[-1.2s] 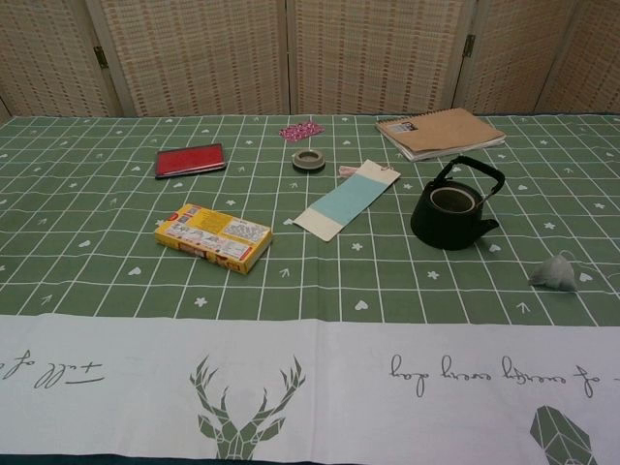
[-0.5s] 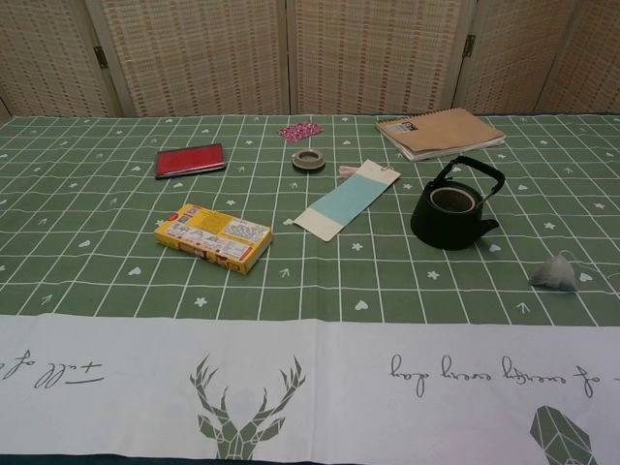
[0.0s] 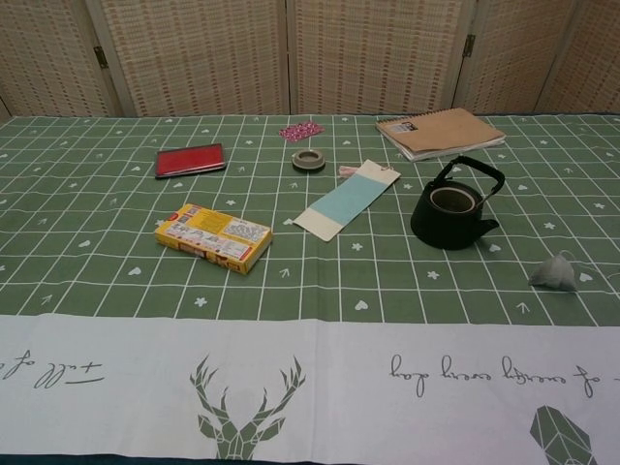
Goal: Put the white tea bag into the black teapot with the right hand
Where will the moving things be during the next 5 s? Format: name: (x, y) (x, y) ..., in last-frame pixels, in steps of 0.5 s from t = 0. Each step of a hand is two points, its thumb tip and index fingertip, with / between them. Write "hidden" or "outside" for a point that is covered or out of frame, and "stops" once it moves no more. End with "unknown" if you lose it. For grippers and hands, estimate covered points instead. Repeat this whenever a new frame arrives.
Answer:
white tea bag: (554, 274) (554, 274) (554, 274) (554, 274) (554, 274) (554, 274) (554, 274) (554, 274) (554, 274) (518, 211) (480, 199)
right robot hand: outside outside outside outside outside outside outside outside (601, 180)/(616, 173) (580, 99)/(599, 89) (542, 57)/(560, 47)

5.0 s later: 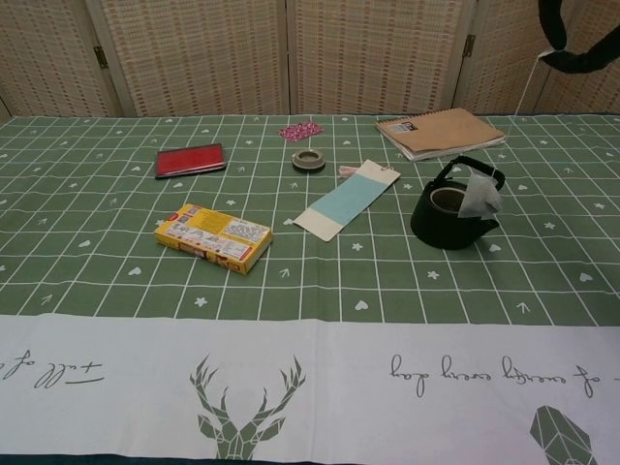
white tea bag: (480, 199) (472, 191) (467, 194) (466, 193) (464, 194) (455, 196) (449, 202) (452, 210) stops
right robot hand: (542, 57)/(560, 47) (518, 67)/(533, 58) (500, 76)/(513, 68) (486, 76)/(498, 68) (474, 72)/(485, 64) (471, 73)/(482, 65) (480, 96)/(490, 87) (487, 147)/(496, 139) (476, 217)/(485, 209) (492, 240)/(471, 205) (507, 252)/(436, 173)

